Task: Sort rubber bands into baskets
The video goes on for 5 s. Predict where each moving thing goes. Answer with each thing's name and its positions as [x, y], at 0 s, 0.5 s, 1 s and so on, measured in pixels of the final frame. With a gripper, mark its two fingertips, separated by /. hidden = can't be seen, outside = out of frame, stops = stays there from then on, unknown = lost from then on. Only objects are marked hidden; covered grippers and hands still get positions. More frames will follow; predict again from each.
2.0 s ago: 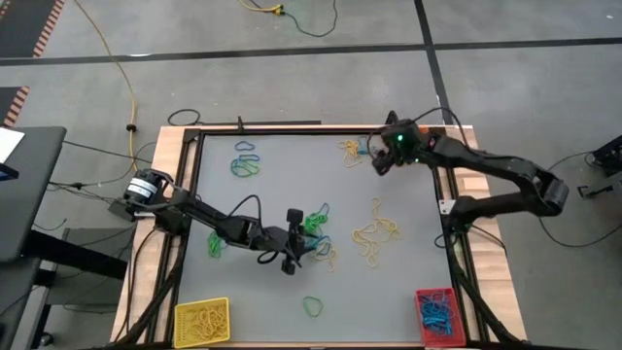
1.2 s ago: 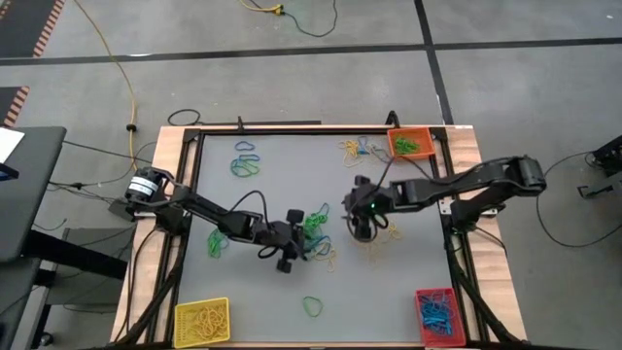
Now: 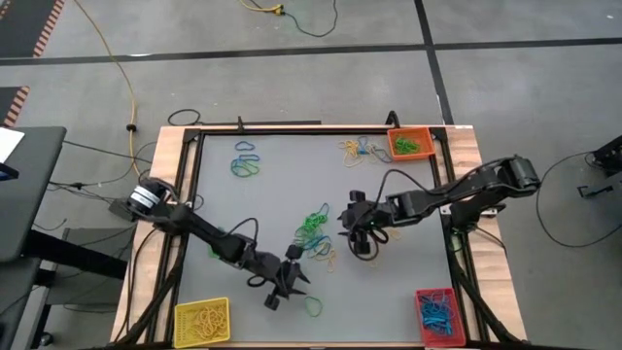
green rubber band: [312, 306] [312, 306] [312, 306] [312, 306] [312, 306] [313, 299] [316, 281] [321, 263] [327, 245] stops
robot's left gripper: [310, 284]/[306, 294] [315, 295]/[310, 306] [311, 295]/[306, 309] [310, 291]/[305, 305] [307, 297]/[306, 301] [310, 294]/[310, 294] [318, 270]/[318, 270] [323, 248]/[323, 248] [327, 241]/[327, 241] [330, 236]/[330, 236] [329, 233]/[329, 233]
robot's right gripper: [339, 234]/[338, 220] [339, 250]/[338, 235] [339, 256]/[338, 241] [338, 255]/[337, 240] [338, 255]/[336, 240] [338, 256]/[336, 241] [338, 266]/[335, 250] [337, 266]/[335, 250] [336, 261]/[334, 246] [335, 257]/[334, 242] [335, 255]/[334, 241]

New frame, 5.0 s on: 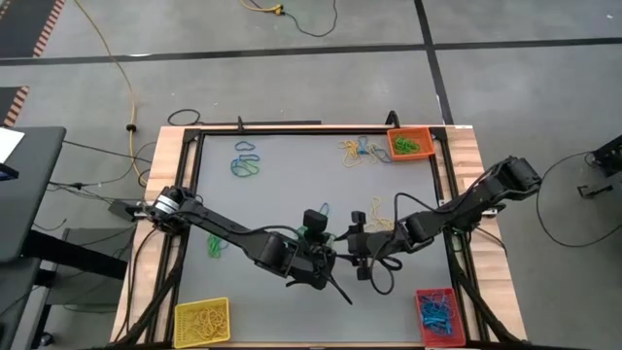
green rubber band: [329, 241] [329, 240] [330, 240] [333, 230] [333, 227] [333, 225] [329, 226] [328, 223] [334, 215] [367, 172] hidden
robot's left gripper: [329, 233]/[329, 233] [328, 233]/[328, 233] [328, 233]/[328, 233] [329, 223]/[328, 227] [319, 206]/[318, 217] [305, 215]/[303, 226] [311, 212]/[309, 223] [313, 214]/[311, 225] [316, 208]/[314, 219] [334, 211]/[332, 222] [348, 224]/[344, 235]
robot's right gripper: [335, 255]/[334, 241] [334, 245]/[334, 241] [334, 239]/[334, 238] [337, 224]/[337, 223] [344, 204]/[344, 204] [344, 228]/[344, 223] [334, 241]/[334, 229] [333, 227]/[334, 226] [338, 210]/[338, 210] [359, 171]/[359, 170] [393, 143]/[393, 143]

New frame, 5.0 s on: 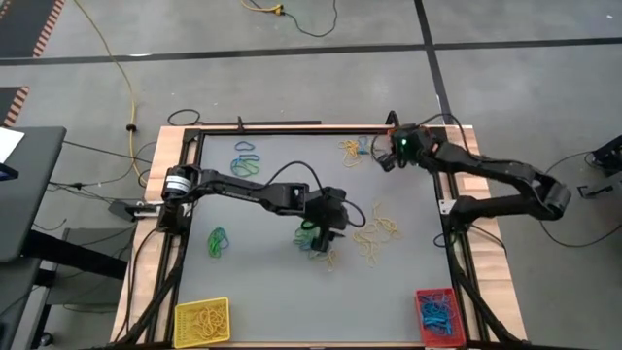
robot's left gripper: [348, 224]/[344, 235] [345, 234]/[341, 245] [340, 236]/[335, 247] [341, 214]/[339, 225] [332, 187]/[331, 199] [304, 169]/[304, 182] [278, 174]/[279, 186] [262, 195]/[265, 206] [254, 175]/[260, 184] [248, 173]/[254, 180] [242, 170]/[249, 177]
robot's right gripper: [393, 143]/[393, 143] [406, 138]/[408, 138] [403, 140]/[411, 137] [373, 149]/[383, 142] [358, 168]/[366, 158] [352, 186]/[356, 175] [345, 202]/[348, 189] [339, 215]/[341, 201] stops

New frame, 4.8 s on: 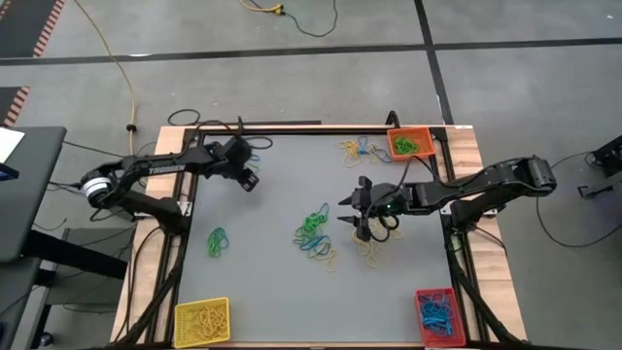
green rubber band: [245, 169] [245, 169] hidden hidden [309, 208] [313, 215] [317, 221] [316, 220] [344, 183] [386, 154] [406, 147]
robot's left gripper: [243, 168]/[250, 174] [243, 174]/[249, 180] [257, 178]/[257, 178] [291, 189]/[291, 189] [311, 207]/[311, 207] [313, 219]/[313, 219] [310, 219]/[310, 219] [311, 217]/[310, 218] [310, 220]/[307, 232] [314, 236]/[310, 248] [313, 241]/[309, 254]
robot's right gripper: [338, 218]/[339, 204] [337, 218]/[339, 204] [337, 218]/[339, 204] [335, 218]/[336, 204] [331, 223]/[331, 208] [317, 222]/[317, 207] [313, 221]/[313, 215] [315, 214]/[315, 214] [334, 185]/[335, 185] [384, 138]/[384, 138] [406, 133]/[407, 133]

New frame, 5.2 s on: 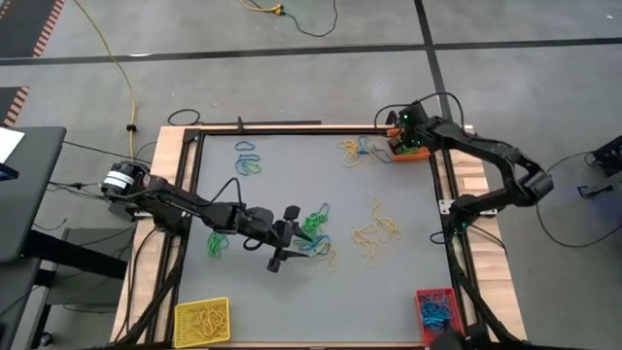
green rubber band: [314, 222] [314, 222] [314, 222] [314, 222] [314, 222] [314, 222] [314, 222] [314, 221] [316, 219] [332, 200] [374, 154]
robot's left gripper: [313, 243]/[309, 256] [313, 243]/[309, 256] [310, 237]/[307, 250] [308, 225]/[307, 238] stops
robot's right gripper: [407, 136]/[411, 134] [403, 139]/[414, 134] [371, 161]/[378, 153] [342, 205]/[343, 193] [322, 238]/[320, 225] [312, 233]/[312, 222] [314, 232]/[314, 227] [314, 231]/[314, 231] [315, 225]/[315, 224] [329, 196]/[329, 195] [364, 151]/[364, 151]

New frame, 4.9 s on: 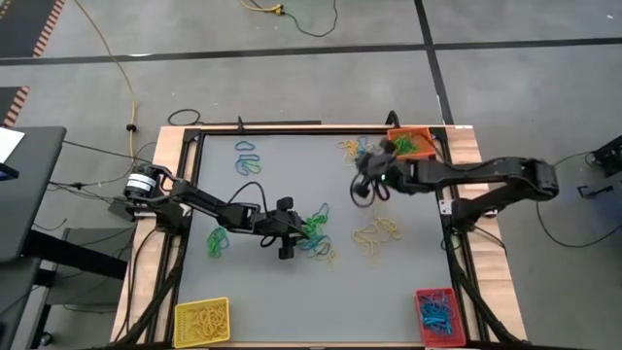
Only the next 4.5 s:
green rubber band: [374, 154] hidden hidden [403, 145] hidden [405, 145] stops
robot's right gripper: [356, 160]/[356, 159] [396, 133]/[396, 133] [413, 136]/[417, 134] [400, 143]/[407, 138] [358, 176]/[361, 170] [335, 215]/[335, 206] [318, 236]/[317, 227] [312, 238]/[311, 229] stops

